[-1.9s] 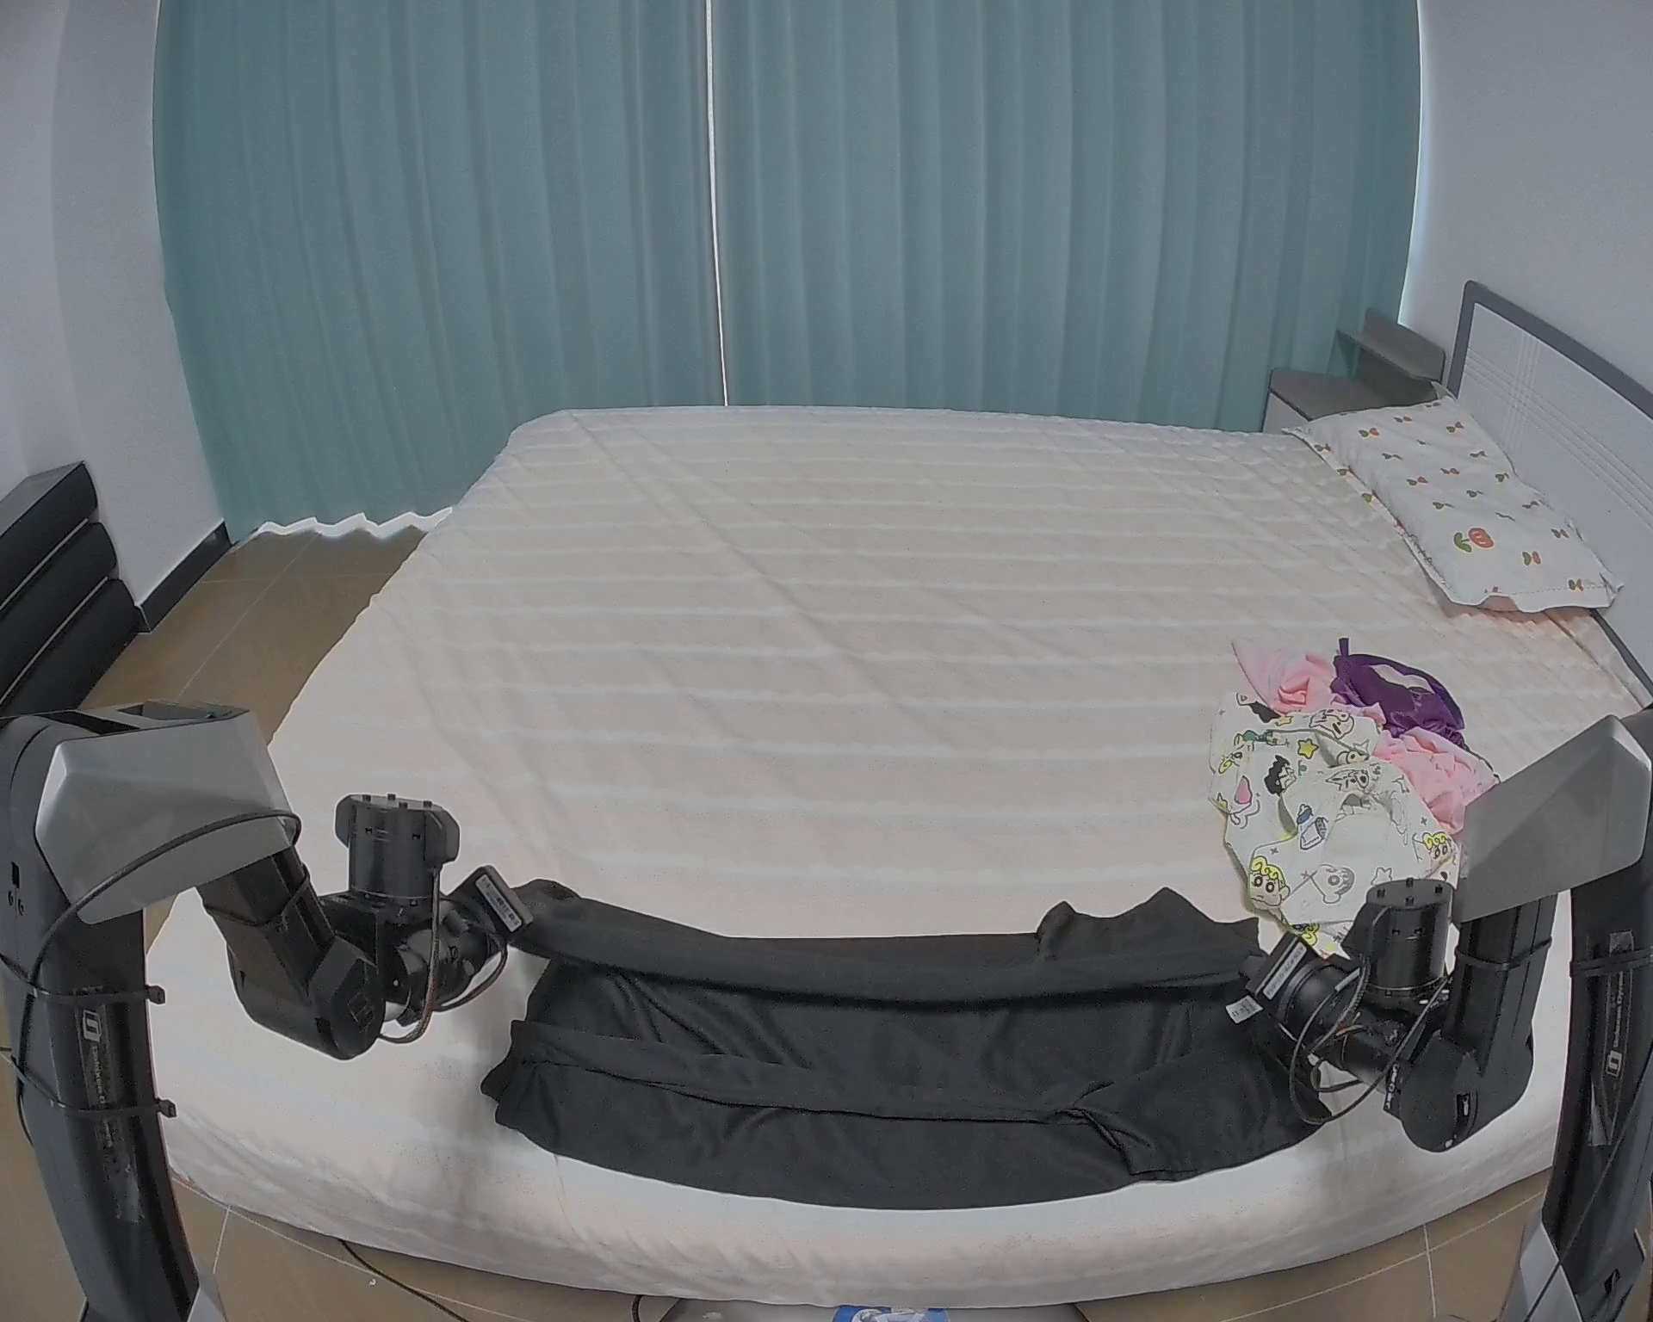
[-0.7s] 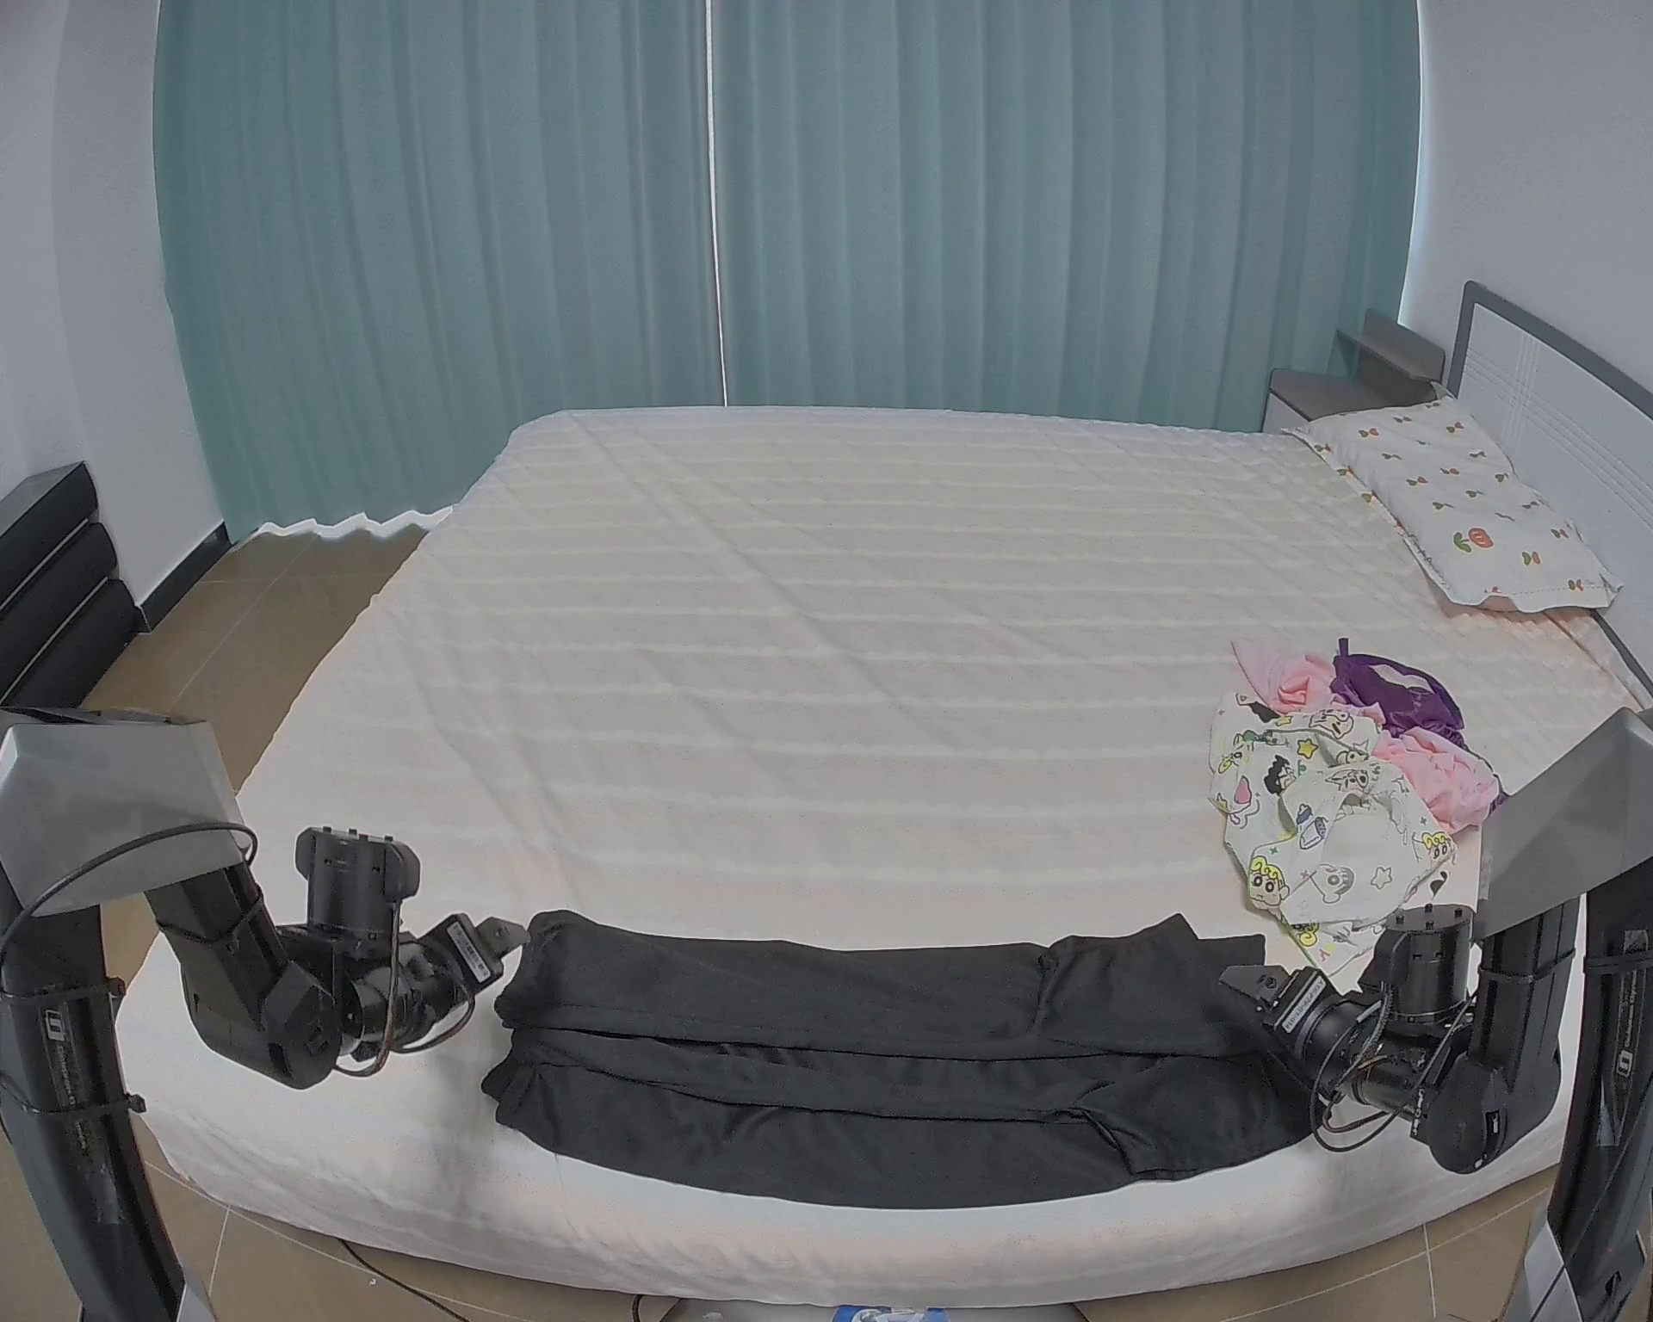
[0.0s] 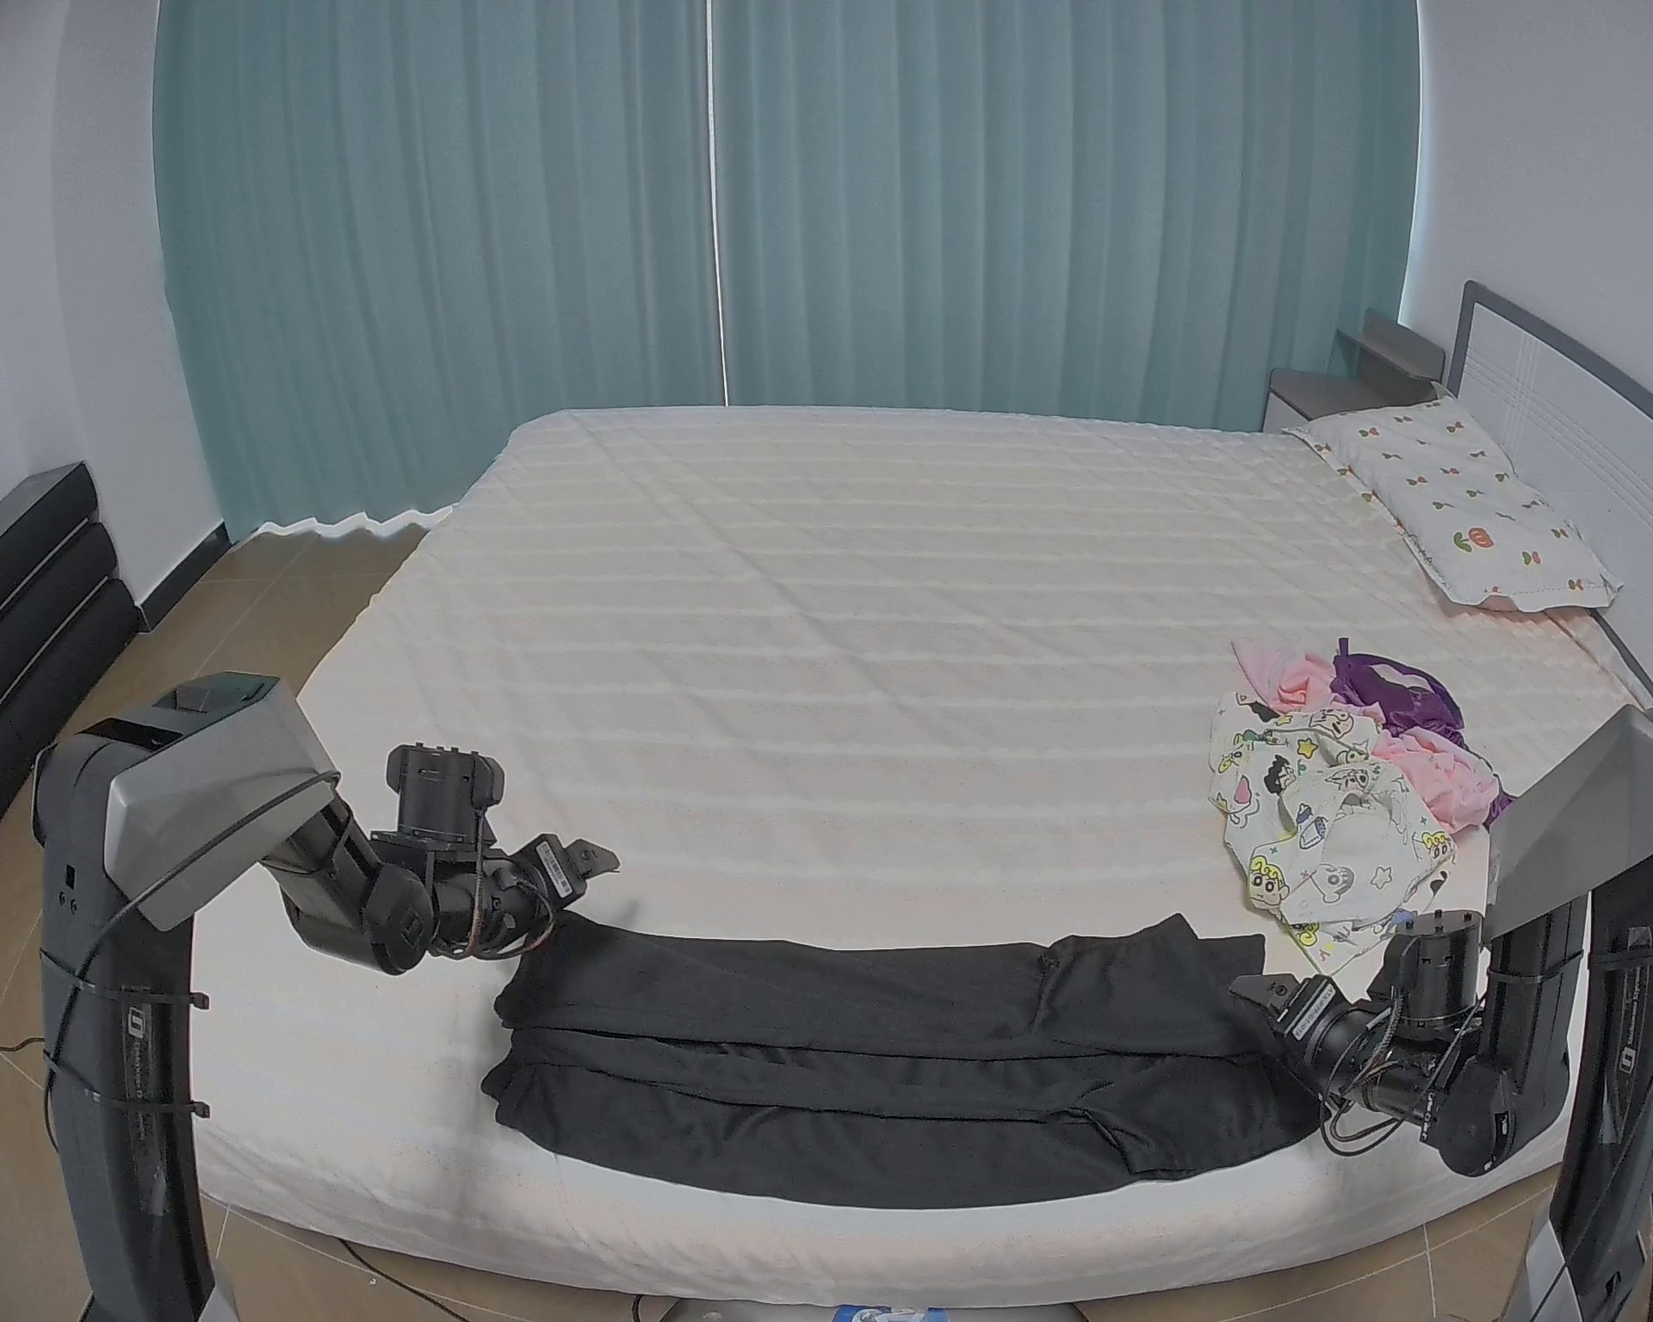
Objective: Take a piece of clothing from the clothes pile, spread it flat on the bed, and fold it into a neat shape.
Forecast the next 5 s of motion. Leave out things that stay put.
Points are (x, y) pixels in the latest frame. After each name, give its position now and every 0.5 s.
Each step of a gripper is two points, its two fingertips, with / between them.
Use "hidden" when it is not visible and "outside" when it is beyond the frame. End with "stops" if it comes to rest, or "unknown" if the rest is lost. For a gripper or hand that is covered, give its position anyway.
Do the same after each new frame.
robot's left gripper: (535, 920)/(618, 867) (551, 940)/(556, 938) (538, 946)/(543, 943) (543, 941)/(547, 938) (543, 940)/(548, 937) (543, 940)/(548, 937) (542, 939)/(547, 936) (542, 936)/(547, 932) (540, 938)/(544, 935) (518, 950)/(554, 924) (477, 936)/(558, 871)
robot's right gripper: (1240, 981)/(1295, 1051) (1243, 983)/(1298, 1053) (1251, 962)/(1303, 1034) (1231, 901)/(1288, 965) (1204, 868)/(1263, 931) (1209, 881)/(1268, 944) (1210, 894)/(1266, 949) (1247, 914)/(1250, 917) (1270, 875)/(1273, 878) (1263, 878)/(1271, 886) (1265, 865)/(1316, 940)

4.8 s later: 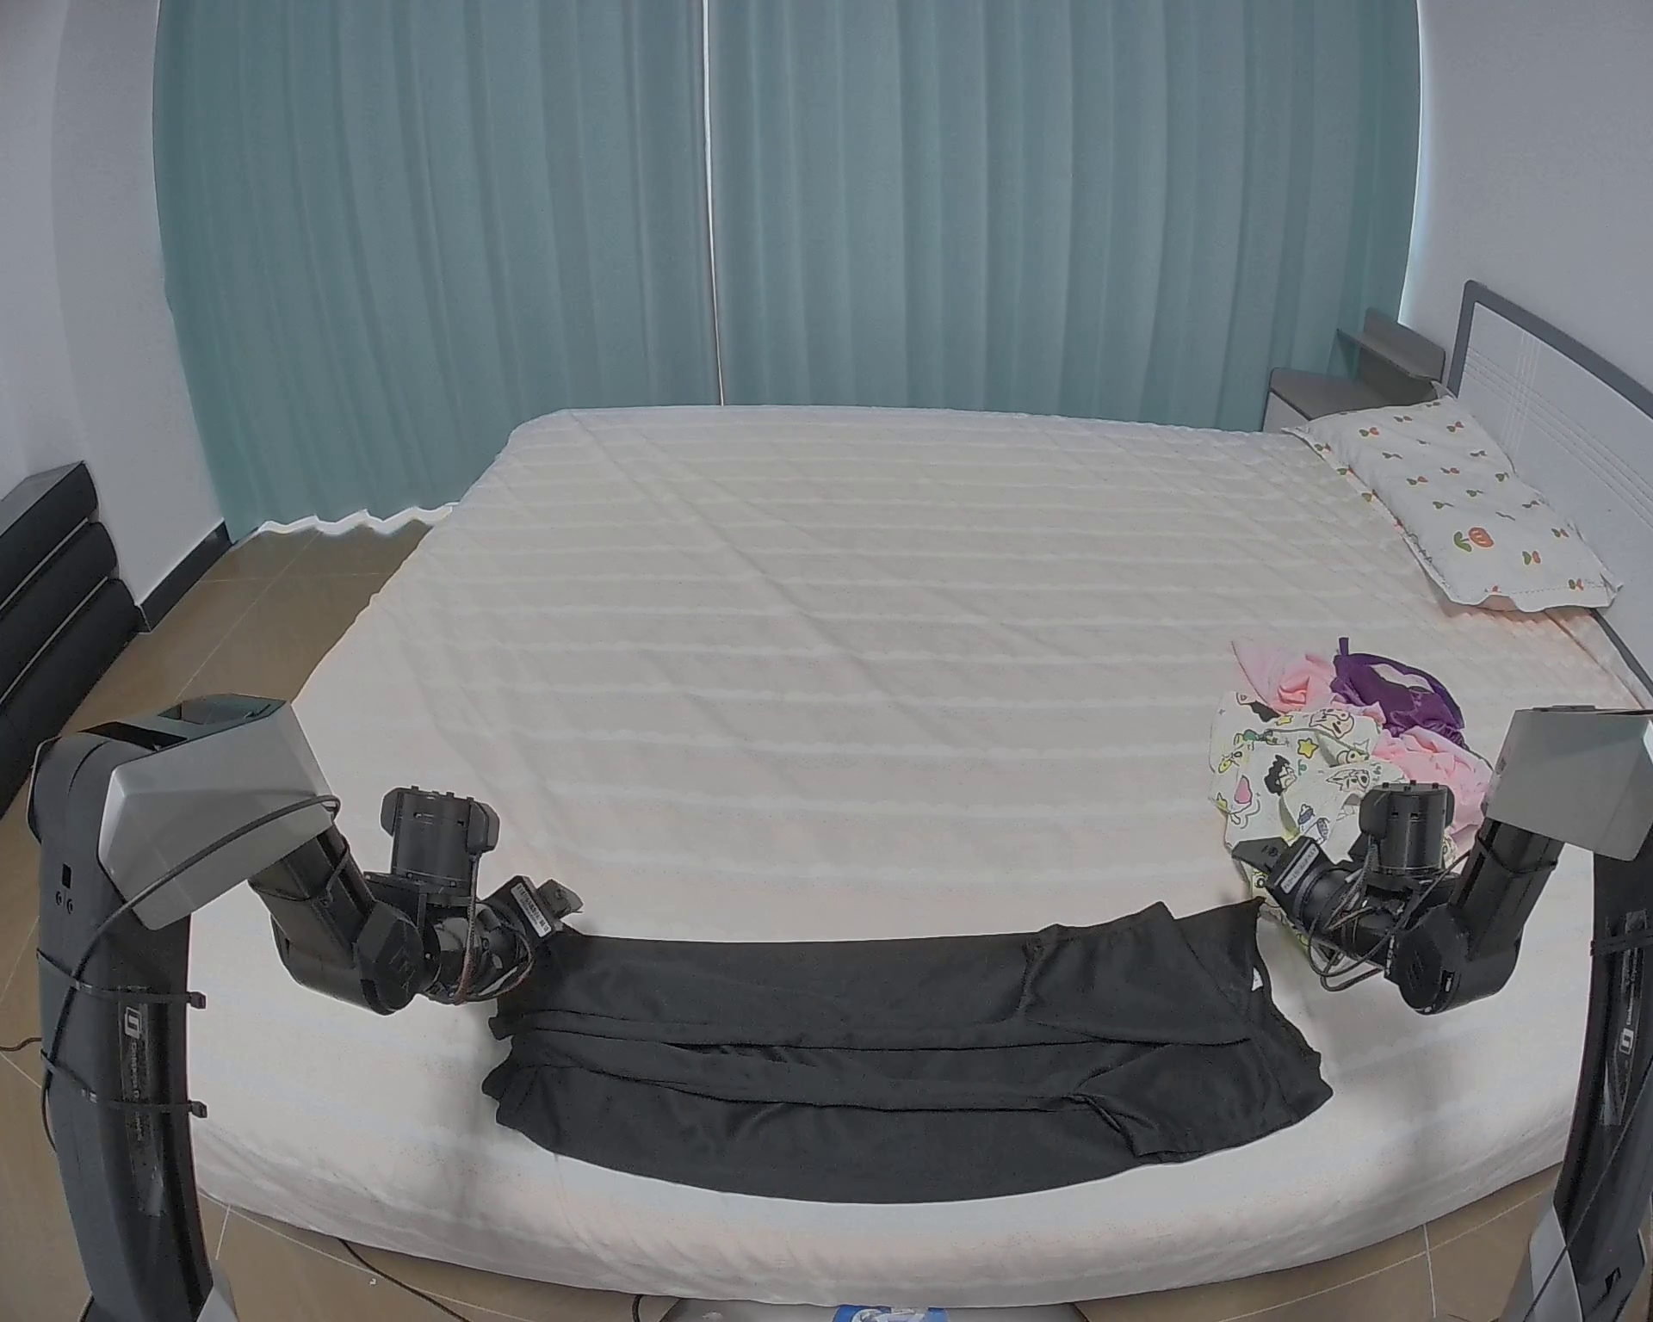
black shirt: (901, 1056) (903, 1035) (903, 1012) (901, 997) stops
robot's left gripper: (491, 959)/(572, 899) (472, 989)/(552, 919) (491, 1048)/(577, 979) (489, 1059)/(583, 1005) (527, 1049)/(553, 1039) (505, 1083)/(511, 1081) (482, 1096)/(521, 1081) (512, 1052)/(597, 978) (623, 1033)/(716, 960) (639, 1031)/(734, 965) (633, 987)/(723, 921)
robot's right gripper: (1247, 840)/(1300, 909) (1290, 884)/(1336, 965) (1287, 935)/(1323, 1022) (1280, 952)/(1316, 1039) (1279, 954)/(1315, 1041) (1279, 960)/(1316, 1047) (1278, 964)/(1315, 1050) (1275, 966)/(1312, 1052) (1267, 975)/(1306, 1060) stops

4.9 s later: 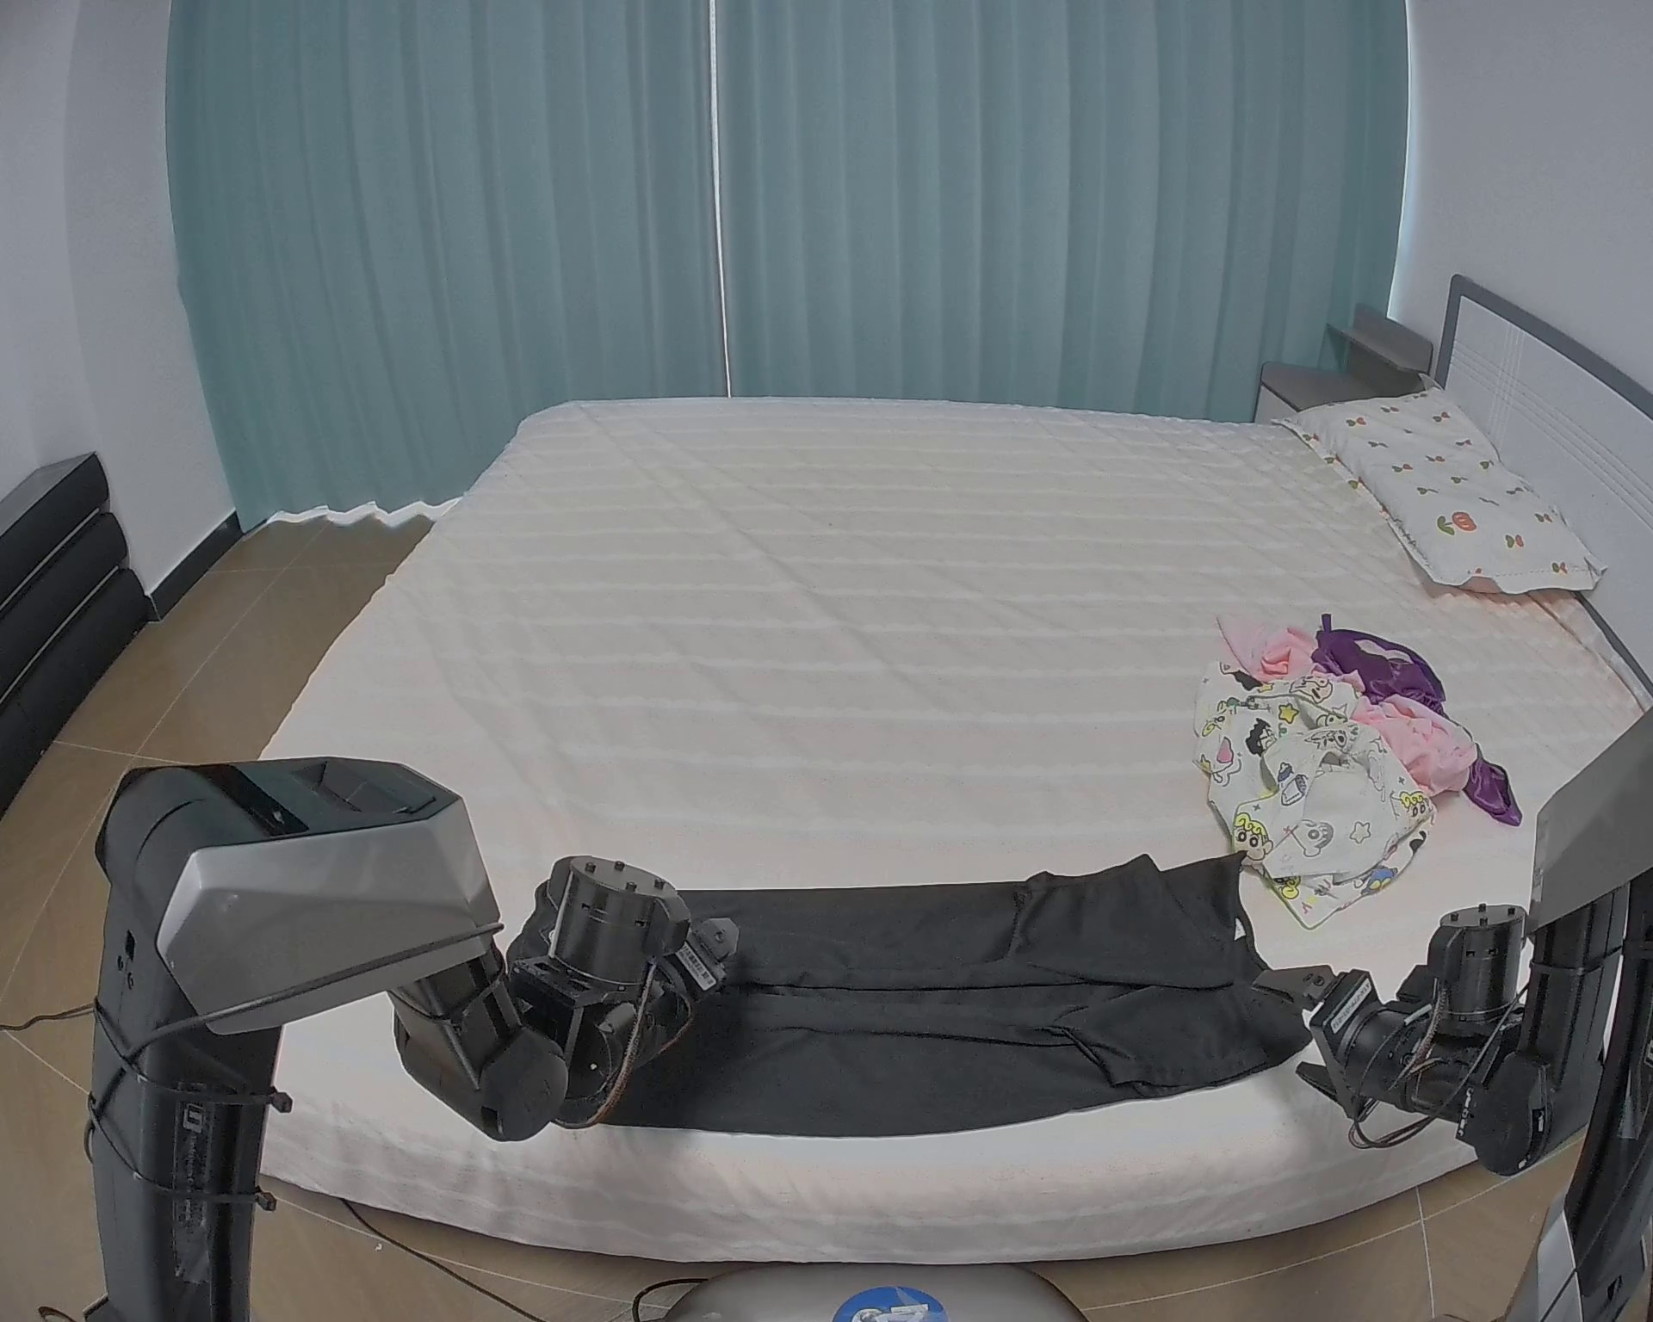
robot's left gripper: (637, 988)/(727, 922) (597, 987)/(685, 918) (557, 1004)/(649, 941) (543, 970)/(629, 902) (501, 939)/(573, 862) (502, 955)/(576, 882) (513, 870)/(593, 808) (528, 893)/(609, 837) (544, 890)/(549, 886) (531, 892)/(536, 889) (500, 895)/(571, 821)

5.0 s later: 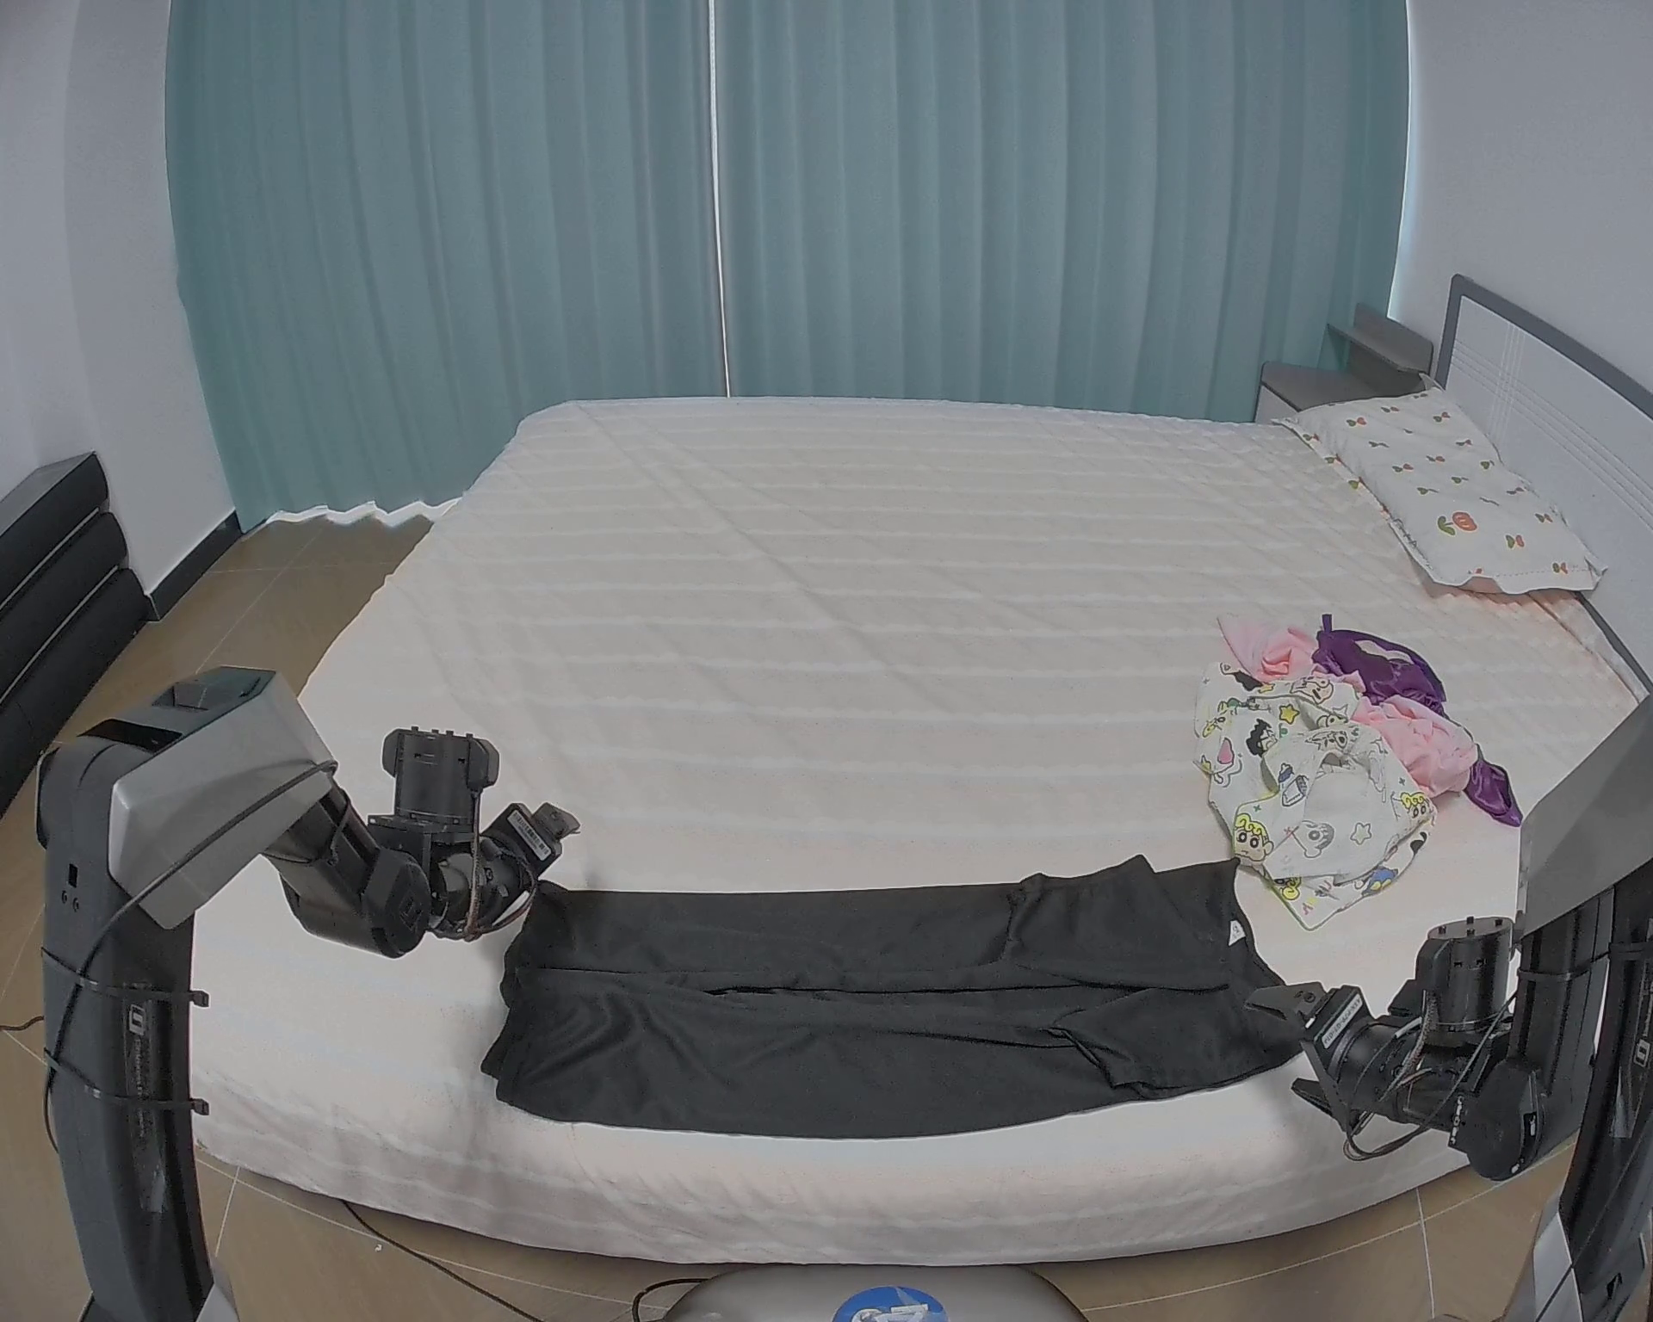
black shirt: (891, 1002) (891, 1002) (891, 1002) (889, 1004) (887, 1006) (878, 1008) (870, 1010) (865, 996) (853, 989) (837, 989) (806, 984)
robot's left gripper: (500, 895)/(571, 821) (502, 927)/(592, 880) (498, 954)/(597, 936) (525, 975)/(617, 961) (560, 985)/(569, 984) (524, 959)/(533, 958) (514, 957)/(523, 956) (508, 948)/(517, 946) (510, 946)/(519, 945) (576, 938)/(586, 936) (665, 906)/(677, 903)

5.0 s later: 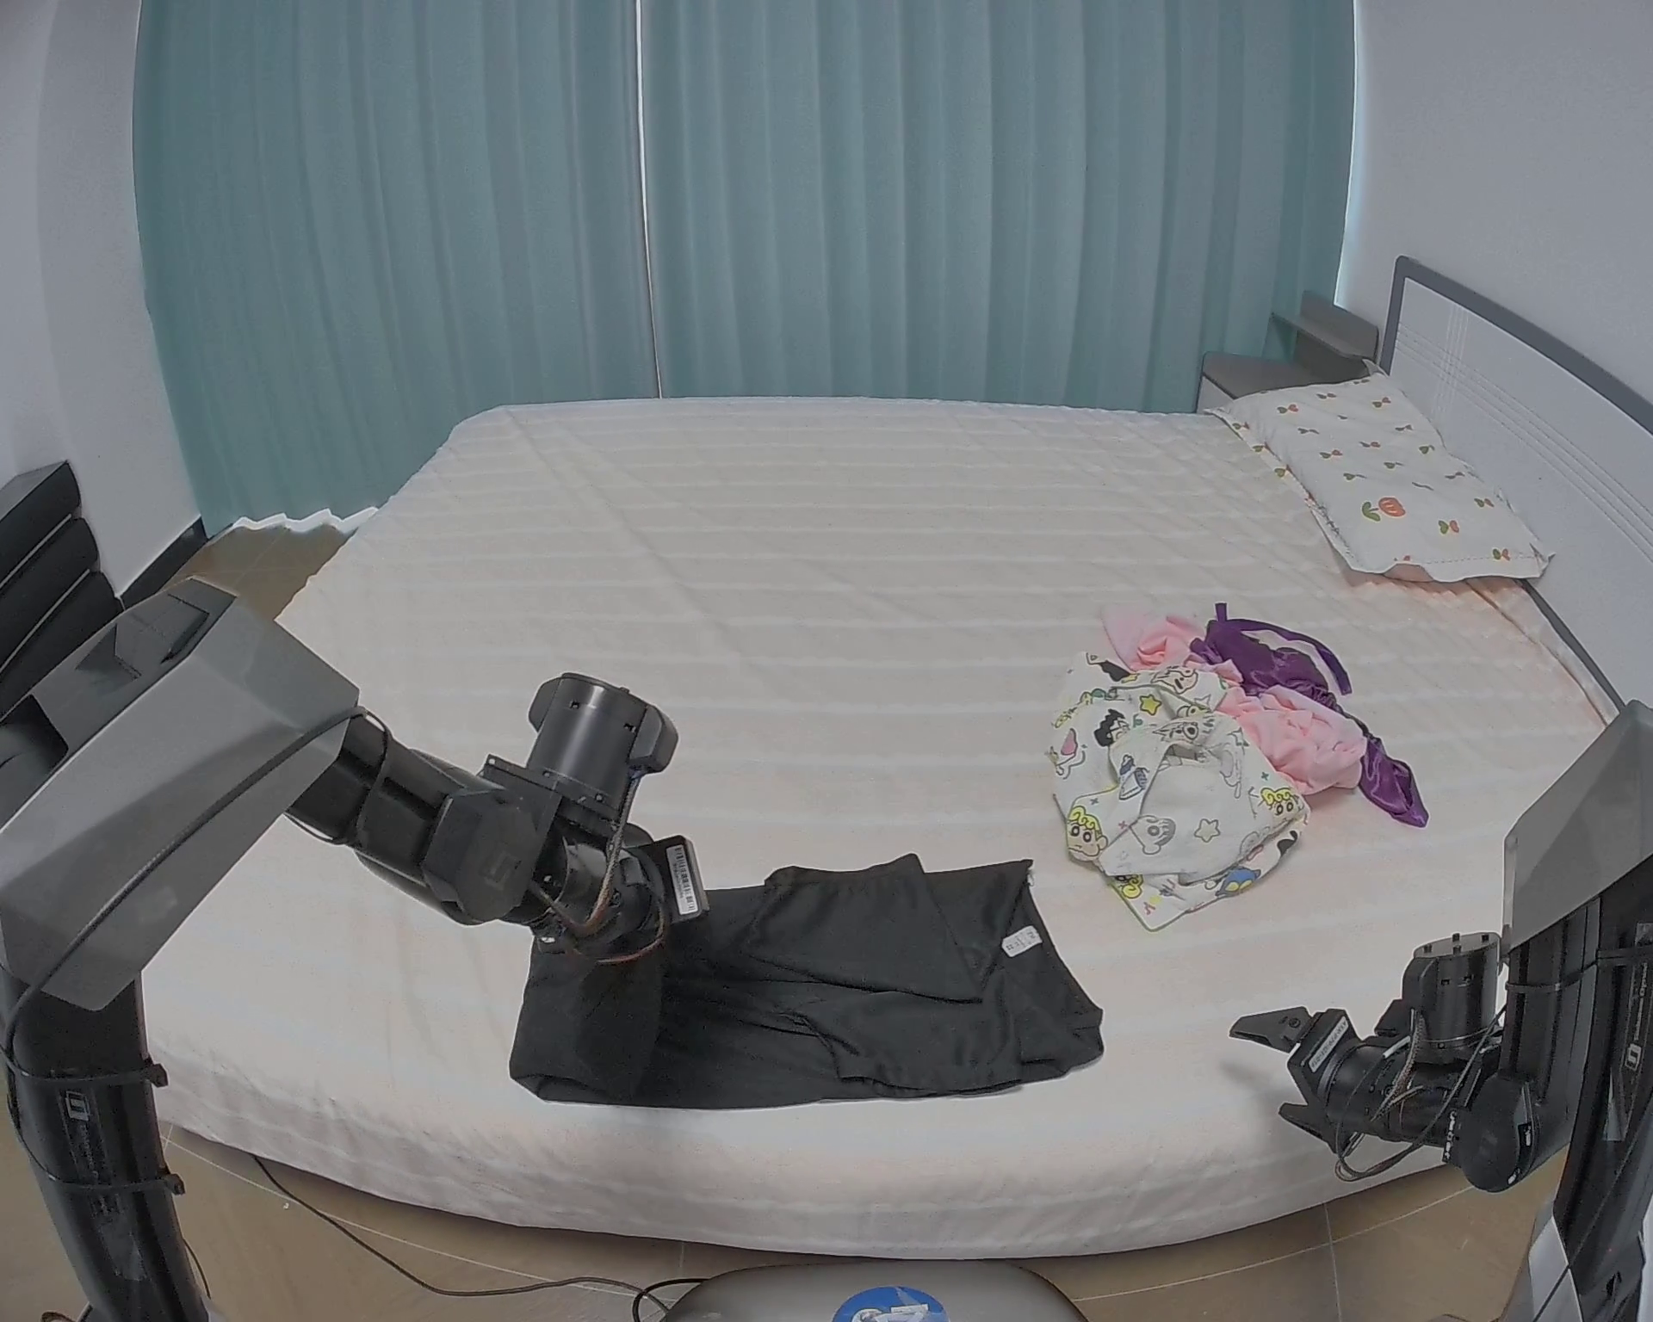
black shirt: (806, 984) (736, 986) (727, 996) (722, 1001) (726, 985) (730, 971) (785, 967) (886, 969) (962, 975) (1008, 979) (1009, 979)
robot's left gripper: (665, 906)/(677, 903) (756, 893)/(767, 890) (803, 894)/(814, 889) (791, 945)/(908, 883) (677, 977)/(791, 906) (636, 966)/(737, 881) (583, 970)/(664, 876) (546, 981)/(615, 882) stops
robot's right gripper: (1242, 1025)/(1287, 1104) (1241, 1025)/(1287, 1105) (1238, 1029)/(1285, 1107) (1237, 1032)/(1285, 1110) (1237, 1033)/(1285, 1110) (1238, 1033)/(1285, 1110) (1230, 1017)/(1278, 1094) (1146, 989)/(1225, 1032) (1093, 982)/(1192, 1005) (1090, 980)/(1198, 987) (1161, 994)/(1168, 995)

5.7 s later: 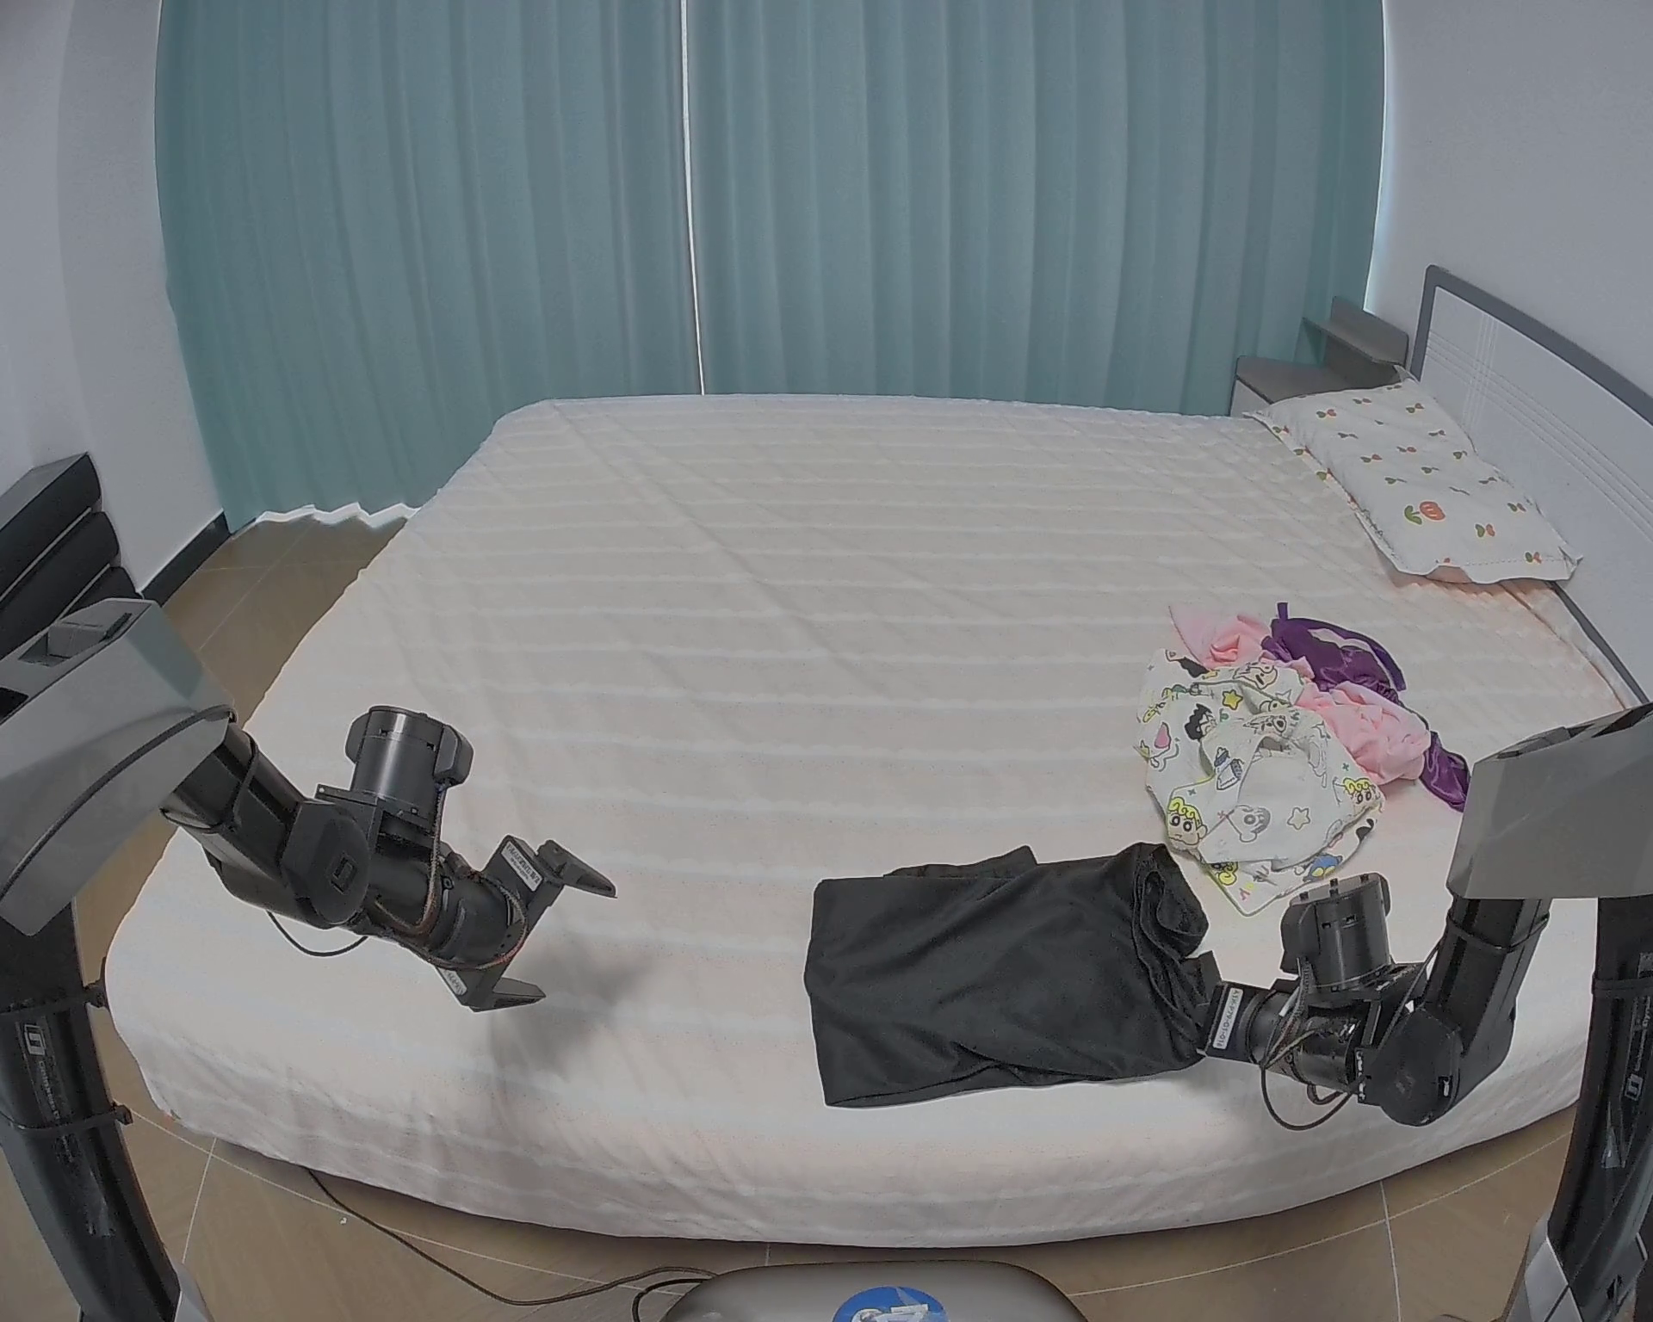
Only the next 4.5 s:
black shirt: (1010, 979) (1011, 989) (1016, 1031) stops
robot's right gripper: (1194, 1005)/(1247, 1016) (1185, 915)/(1270, 956) (1131, 875)/(1212, 920) (1147, 890)/(1162, 898) (1170, 877)/(1174, 880) (1165, 846)/(1226, 913) (1166, 971)/(1253, 996) (1205, 1045)/(1303, 1044) (1256, 1035)/(1342, 1049) (1176, 1039)/(1252, 1069)

